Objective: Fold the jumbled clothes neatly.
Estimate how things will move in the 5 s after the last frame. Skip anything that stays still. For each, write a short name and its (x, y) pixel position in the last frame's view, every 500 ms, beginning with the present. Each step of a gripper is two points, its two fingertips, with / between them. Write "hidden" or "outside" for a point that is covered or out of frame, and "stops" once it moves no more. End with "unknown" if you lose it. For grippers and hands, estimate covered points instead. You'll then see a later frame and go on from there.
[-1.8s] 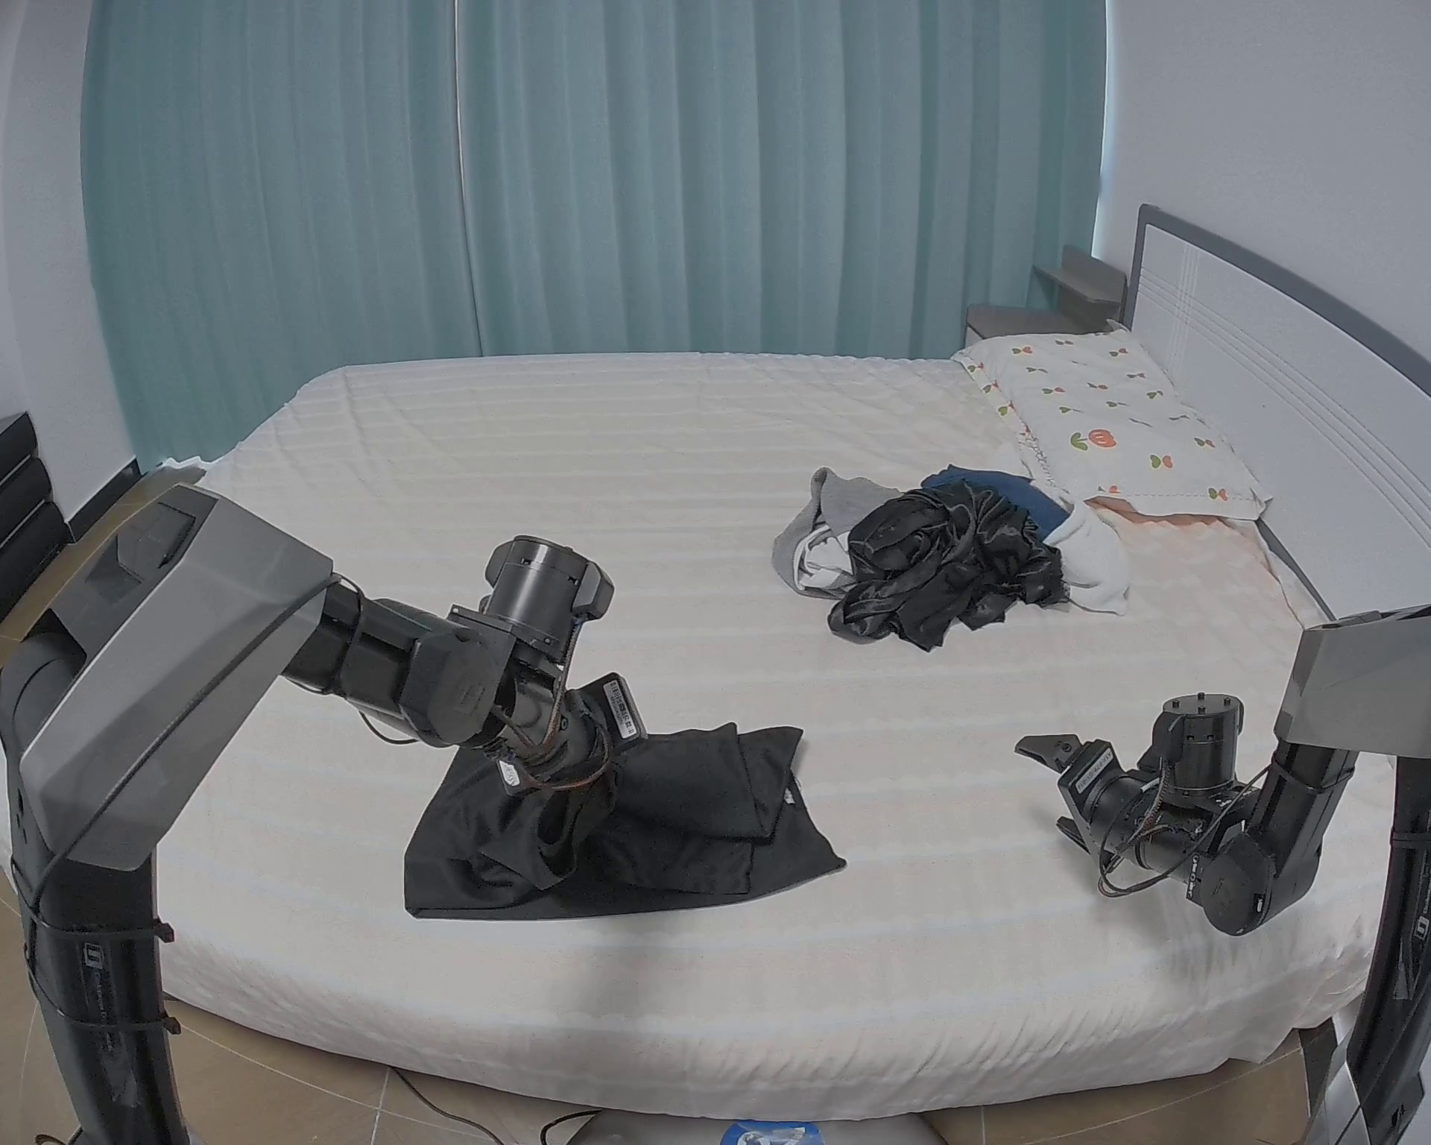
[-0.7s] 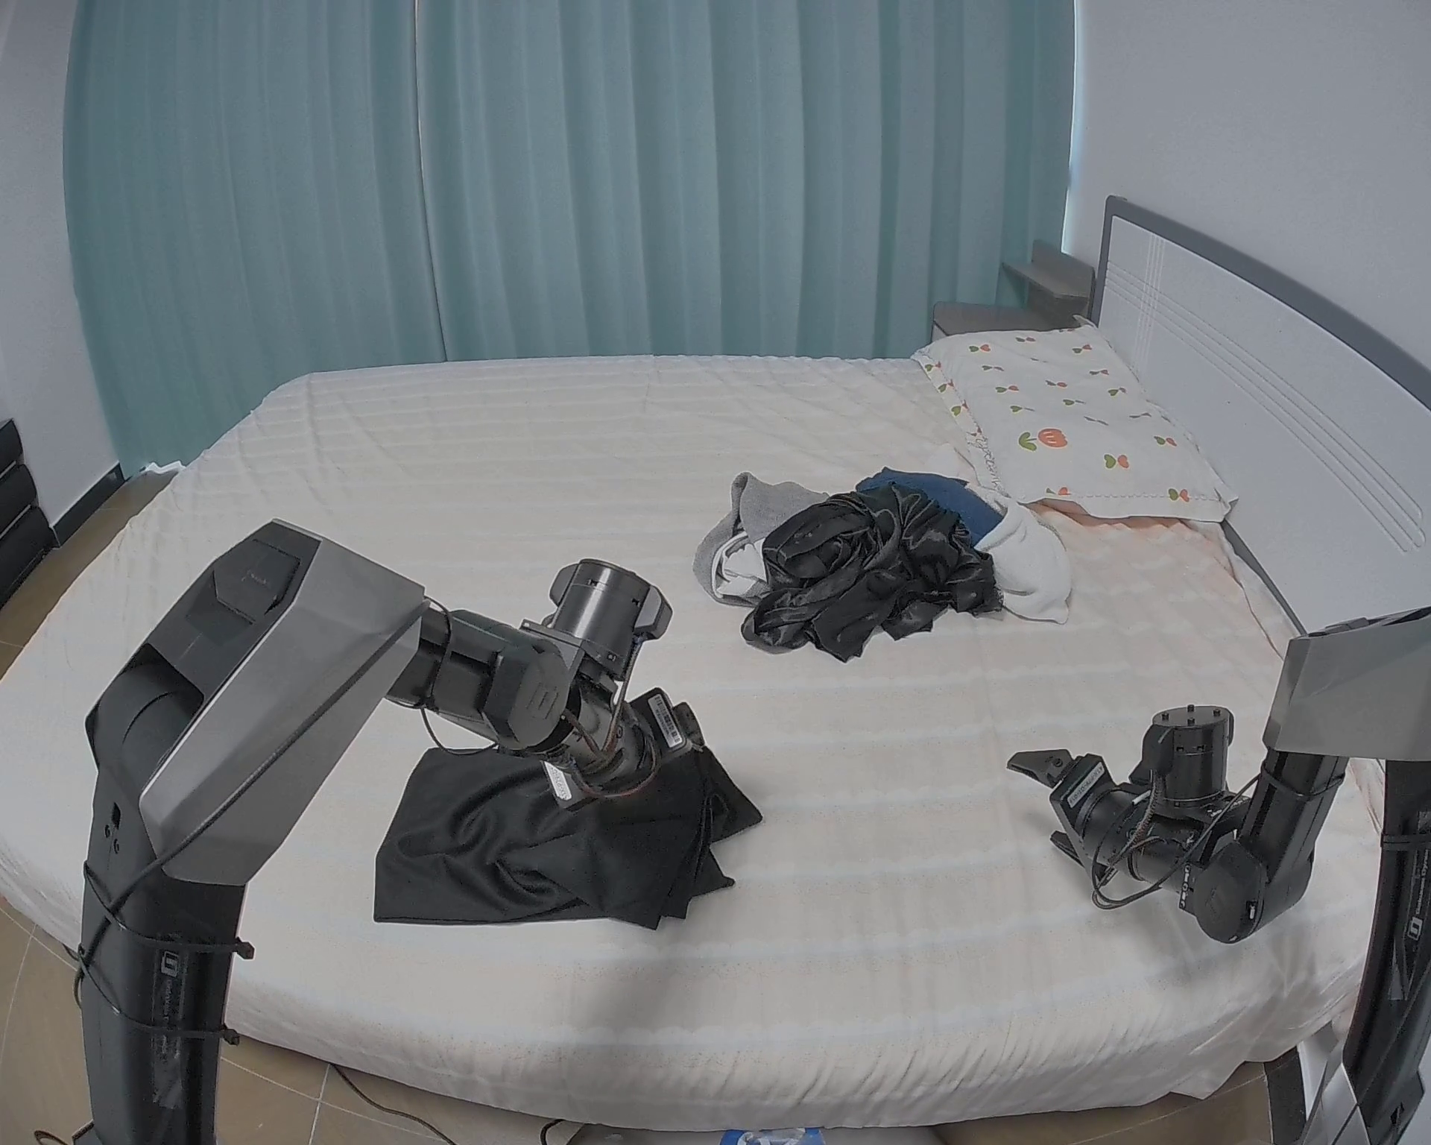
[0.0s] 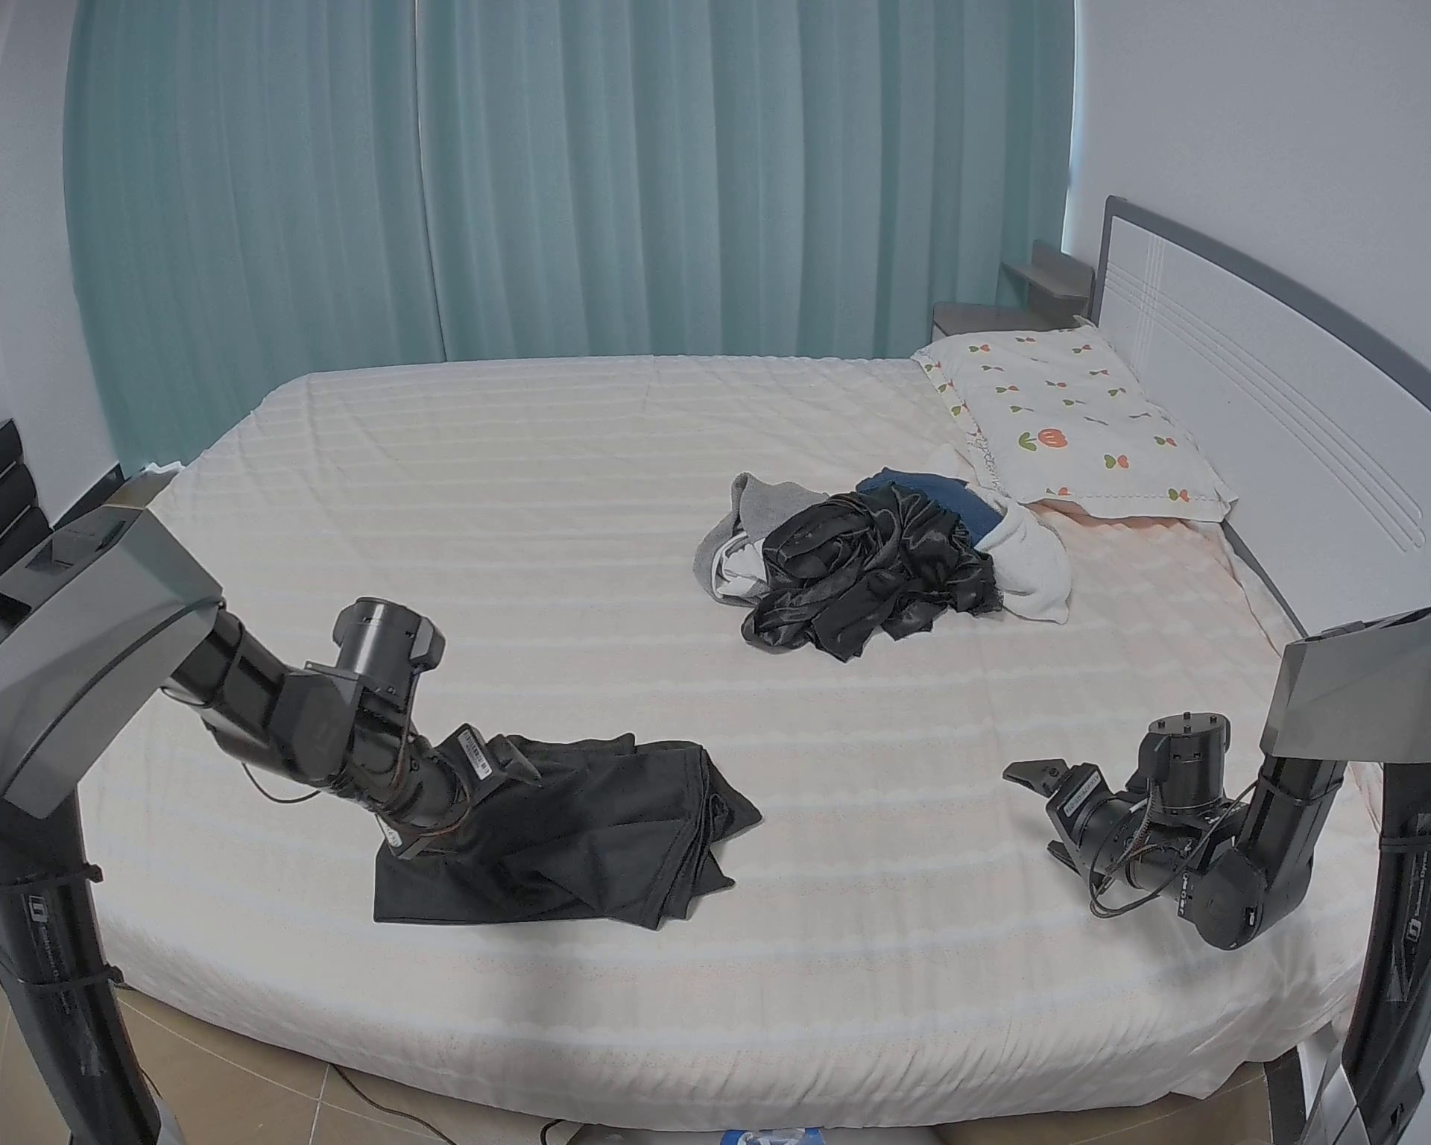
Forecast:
black trousers: (559, 832) (559, 832) (574, 812) (599, 798) (691, 800) (757, 810) (769, 814) (769, 814) (773, 814) stops
robot's left gripper: (454, 844)/(533, 779) (419, 867)/(491, 797) (419, 859)/(491, 790) (411, 842)/(480, 771) (402, 847)/(468, 775) (406, 861)/(472, 791) stops
robot's right gripper: (1013, 765)/(1054, 838) (1012, 769)/(1053, 841) (1007, 773)/(1049, 844) (962, 783)/(1015, 846) (860, 807)/(926, 847) (841, 813)/(907, 845) (854, 809)/(919, 842) (862, 827)/(903, 848) (909, 831)/(912, 833) (956, 833)/(960, 835) (931, 828)/(998, 851)

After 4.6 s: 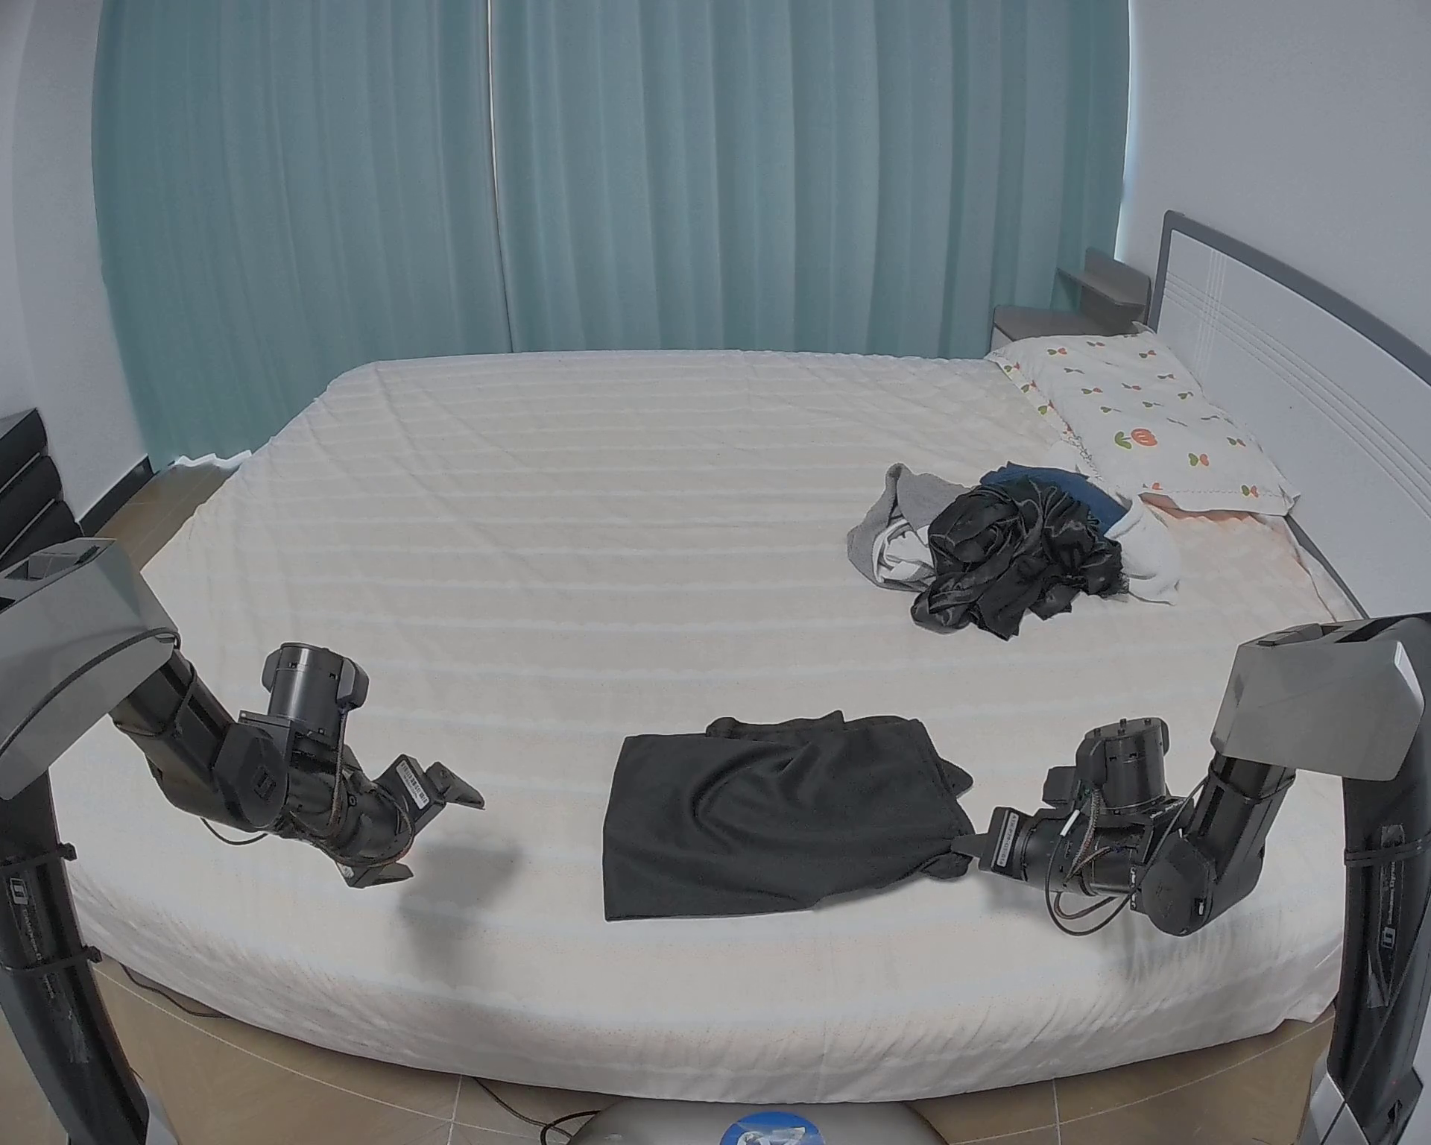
black trousers: (780, 814) (782, 822) (783, 830) (785, 839) (783, 870) stops
robot's right gripper: (958, 837)/(962, 838) (938, 818)/(1004, 845) (942, 785)/(1006, 820) (934, 765)/(998, 800) (905, 726)/(967, 768) (890, 734)/(946, 771) (920, 748)/(923, 750) (948, 738)/(951, 741) (964, 761)/(967, 764) (930, 717)/(985, 768) (922, 739)/(936, 752)

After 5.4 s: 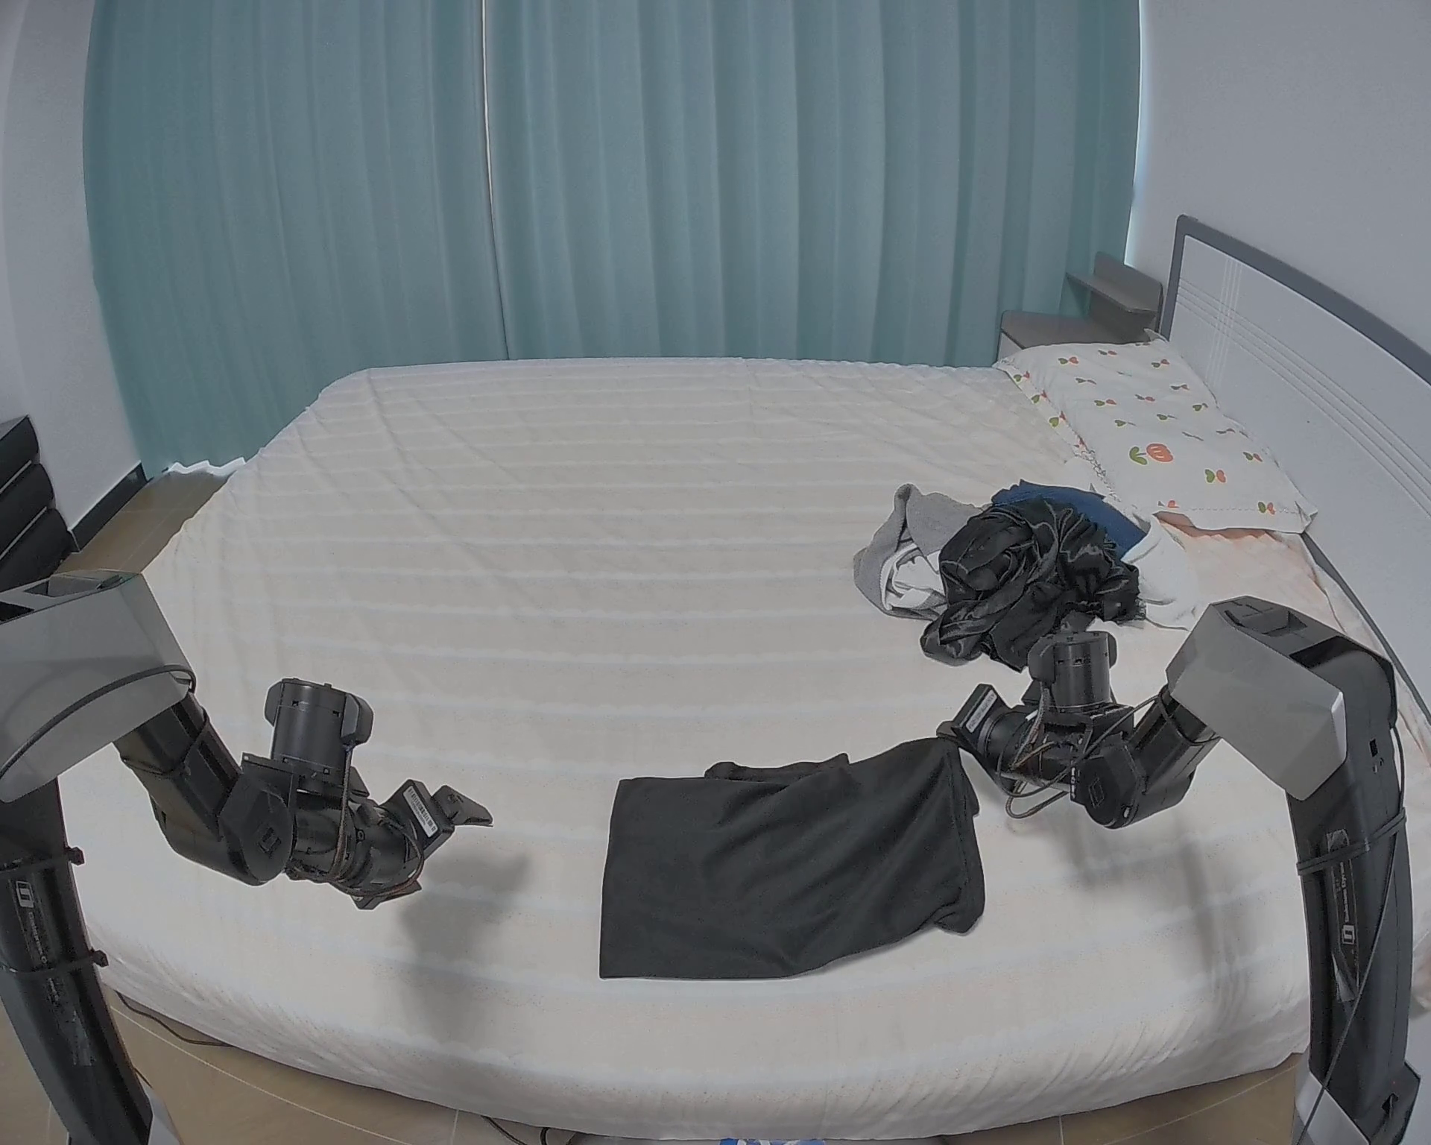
black trousers: (787, 861) (794, 856) (795, 847) (795, 837) (797, 830) (803, 832) (804, 814) (805, 796) (756, 796) (705, 807) (695, 810)
robot's left gripper: (419, 880)/(488, 817) (419, 880)/(488, 817) (420, 879)/(489, 816) (421, 881)/(490, 819) (421, 882)/(490, 820) (421, 883)/(490, 821) (425, 884)/(497, 823) (437, 876)/(510, 816) (457, 853)/(530, 790) (455, 827)/(537, 781) (493, 811)/(574, 773)
robot's right gripper: (952, 717)/(955, 720) (946, 695)/(983, 743) (946, 775)/(1007, 823) (928, 811)/(988, 847) (981, 855)/(985, 857) (966, 847)/(1020, 872) (986, 781)/(1043, 830) (997, 756)/(1050, 809) (998, 755)/(1050, 809) (986, 765)/(1033, 825) (975, 780)/(1023, 838)

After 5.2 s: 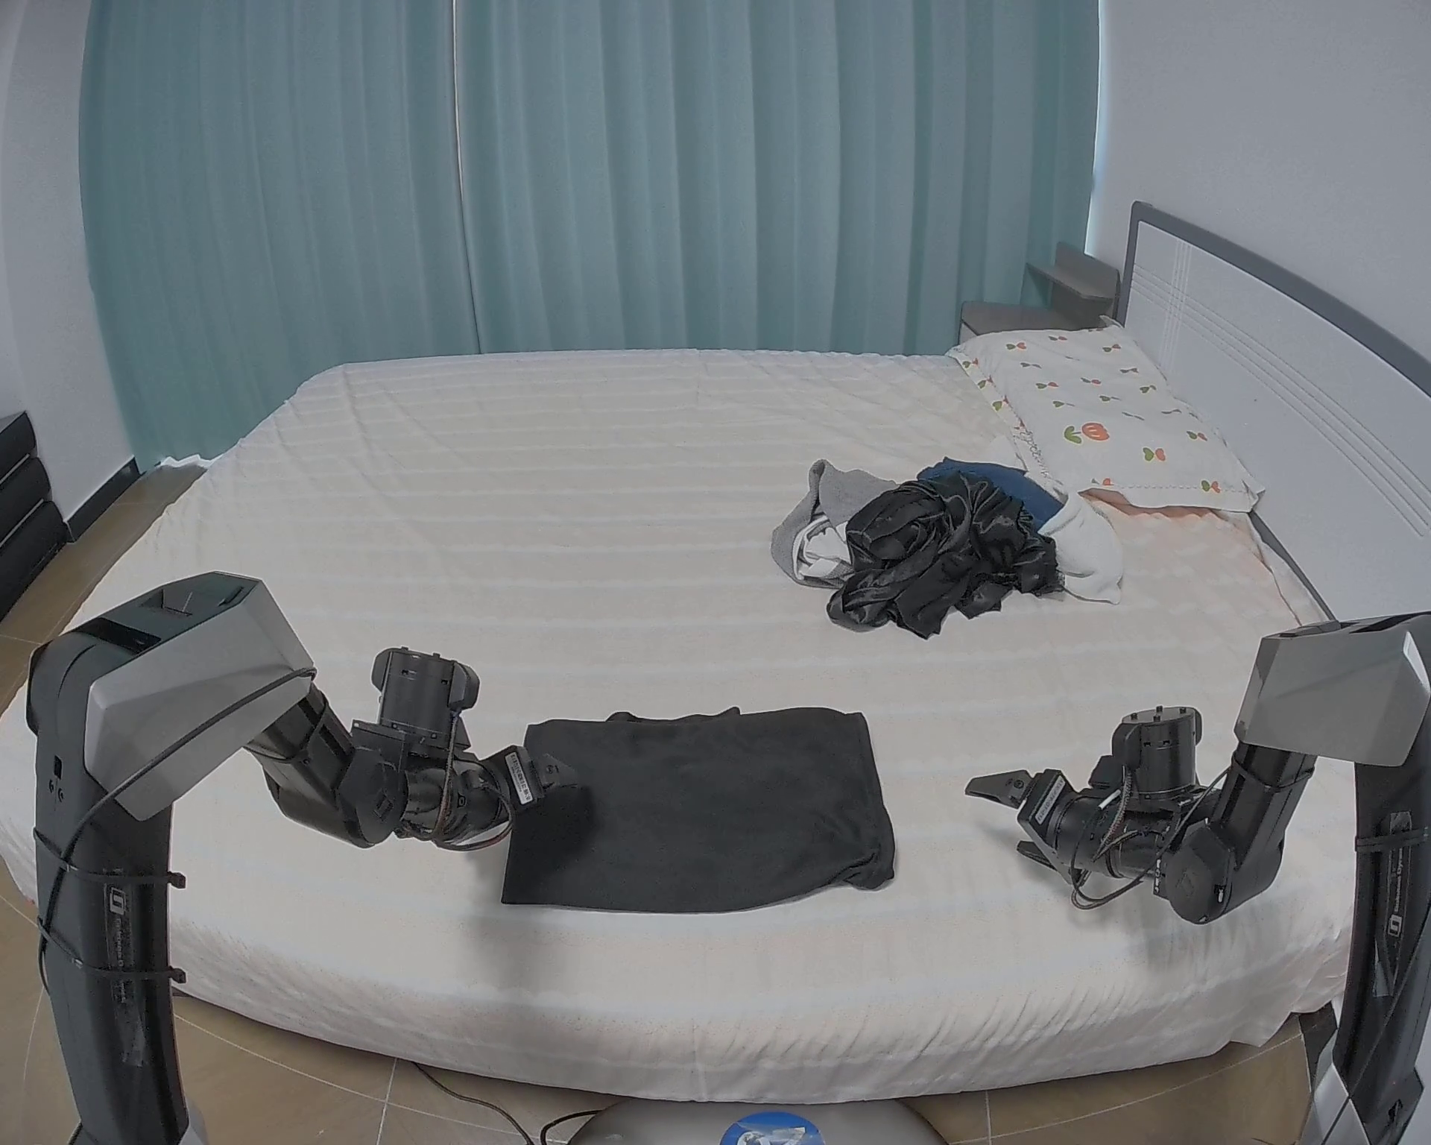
black trousers: (695, 810) (695, 810) (695, 810) (706, 810) (718, 810) (723, 814) (718, 824) (714, 834) (715, 845) (712, 858) (711, 861)
robot's left gripper: (494, 816)/(575, 779) (504, 815)/(579, 780) (539, 810)/(544, 808) (541, 810)/(545, 808) (542, 805)/(547, 803) (536, 801)/(540, 799) (523, 805)/(528, 803) (515, 814)/(520, 812) (513, 833)/(518, 831) (513, 843)/(518, 840) (466, 844)/(547, 811)

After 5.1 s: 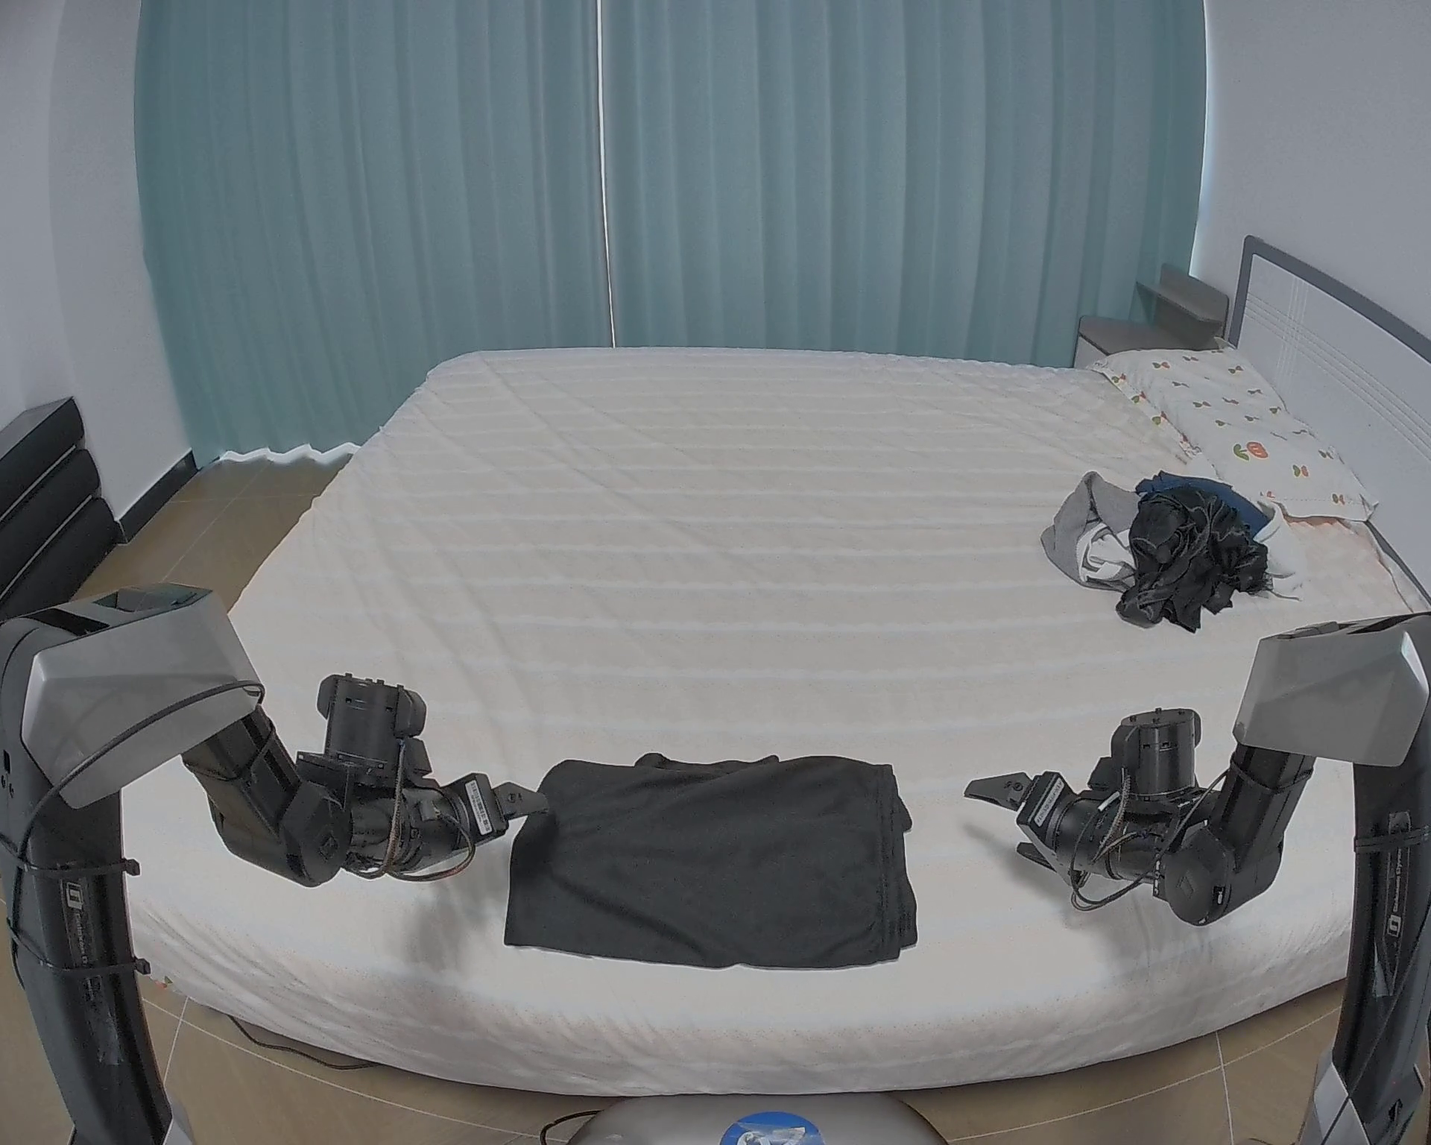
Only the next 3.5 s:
robot's left gripper: (461, 833)/(541, 798) (375, 758)/(454, 710) (246, 762)/(322, 712) (135, 893)/(205, 874) (78, 966)/(171, 1010) (18, 935)/(110, 963) (46, 938)/(144, 987) (70, 954)/(171, 1010)
robot's right gripper: (974, 780)/(1023, 837) (1042, 674)/(1090, 746) (1206, 660)/(1252, 722) (1345, 861)/(1384, 840) (1342, 988)/(1423, 909) (1359, 948)/outside (1324, 985)/(1406, 919) (1328, 980)/(1408, 917)

